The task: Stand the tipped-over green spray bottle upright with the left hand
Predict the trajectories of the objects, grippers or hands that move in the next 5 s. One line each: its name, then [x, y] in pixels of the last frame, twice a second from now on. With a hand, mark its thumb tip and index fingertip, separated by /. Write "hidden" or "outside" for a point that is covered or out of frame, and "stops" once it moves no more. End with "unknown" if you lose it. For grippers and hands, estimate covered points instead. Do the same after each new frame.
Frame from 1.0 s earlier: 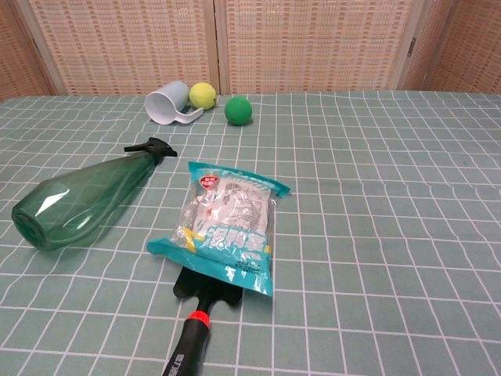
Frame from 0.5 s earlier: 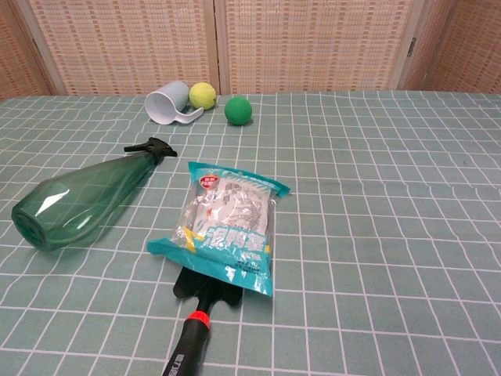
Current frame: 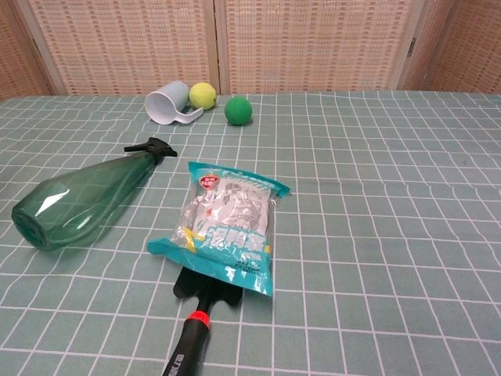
left robot hand: outside [45, 89]/[46, 50] [76, 112]/[96, 52] [105, 131]/[109, 94] [135, 140]/[114, 125] [147, 150]/[124, 136] [145, 158]/[124, 147] [147, 161]/[128, 152] [145, 166]/[126, 156] [139, 172]/[119, 160] [133, 171]/[114, 157]

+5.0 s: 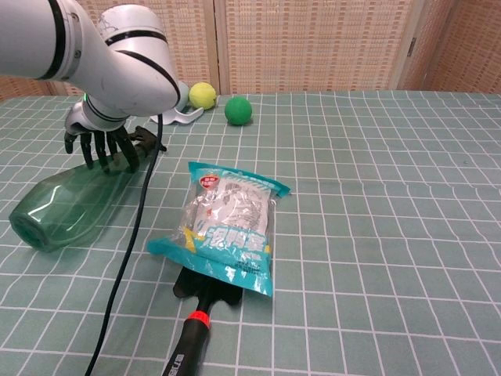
green spray bottle: [81, 193] [82, 165] [101, 106] [72, 34] [51, 37] [63, 49] [86, 72] [104, 96] [111, 107] [116, 107] [116, 107]
left robot hand: [133, 171]/[114, 157] [134, 144]/[114, 136] [153, 86]/[134, 75] outside outside [60, 2]/[33, 0] [77, 30]/[52, 12] [96, 63]/[73, 40] [104, 76]/[80, 51] [108, 76]/[73, 34] [109, 80]/[70, 37]

